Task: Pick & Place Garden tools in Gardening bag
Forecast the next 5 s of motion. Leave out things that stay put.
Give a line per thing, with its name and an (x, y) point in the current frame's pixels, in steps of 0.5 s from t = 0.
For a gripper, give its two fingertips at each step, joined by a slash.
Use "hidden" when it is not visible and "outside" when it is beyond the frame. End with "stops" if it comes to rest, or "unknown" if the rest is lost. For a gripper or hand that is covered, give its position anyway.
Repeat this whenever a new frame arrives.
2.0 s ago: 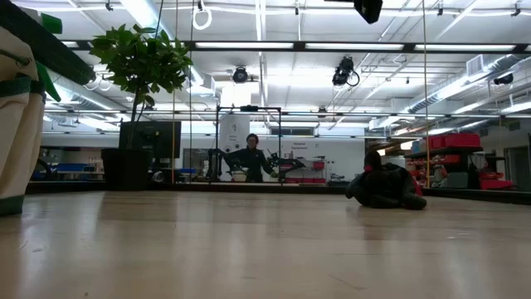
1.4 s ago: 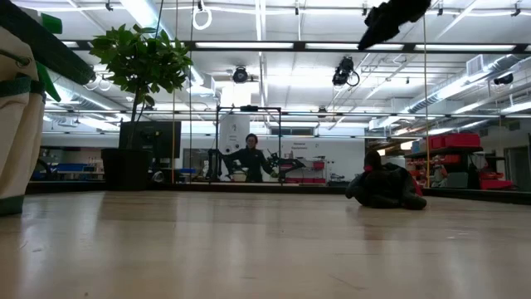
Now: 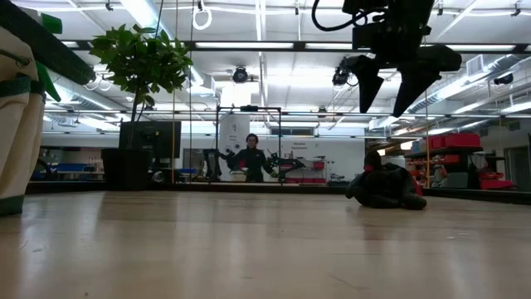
black and red gardening gloves: (387, 186) (387, 186) (387, 186) (387, 186) (386, 186) (384, 186) (383, 186) (382, 186) (380, 186) (371, 180) (332, 135)
robot's right gripper: (397, 117)/(365, 113) (397, 118)/(366, 114) (411, 128)/(368, 124) (419, 161)/(372, 153) (415, 177)/(369, 165) (407, 181)/(363, 168) (403, 193)/(364, 181) (395, 190)/(370, 182) (388, 187)/(376, 184) (384, 185)/(381, 184) (344, 137)/(342, 136)

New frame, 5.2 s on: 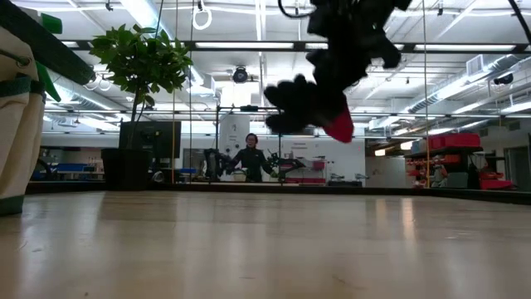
black and red gardening gloves: (309, 107) (286, 32) (290, 2) hidden hidden (284, 1) (281, 1) (278, 1) (277, 1) (273, 2) (268, 2)
robot's right gripper: (326, 108)/(323, 107) (301, 36)/(300, 37) outside outside outside outside outside outside outside outside outside

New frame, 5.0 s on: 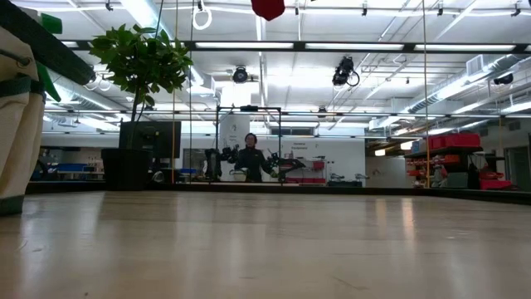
black and red gardening gloves: (268, 2) (268, 2) (269, 2) (269, 2) (252, 1) hidden hidden hidden hidden hidden hidden

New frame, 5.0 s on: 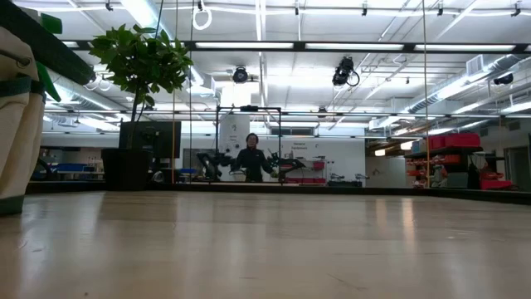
robot's right gripper: outside outside outside outside outside outside outside outside outside outside (426, 15)/(426, 15)

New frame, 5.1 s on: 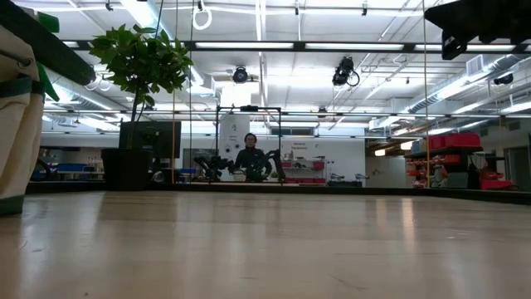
robot's right gripper: (426, 15)/(426, 15) (418, 34)/(418, 34) (423, 48)/(423, 48) (422, 69)/(422, 69) (427, 91)/(427, 91) (423, 95)/(422, 96) (423, 95)/(421, 96) (424, 93)/(422, 94) (427, 74)/(425, 75) (429, 65)/(427, 66) (429, 64)/(427, 66)

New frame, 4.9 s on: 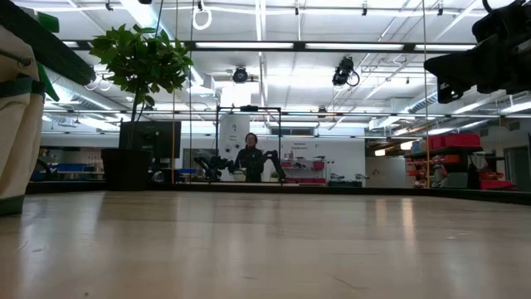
robot's left gripper: outside outside outside outside (127, 24)/(127, 24) (122, 36)/(122, 36) (123, 65)/(123, 65) (124, 67)/(124, 67) (124, 64)/(122, 63) stops

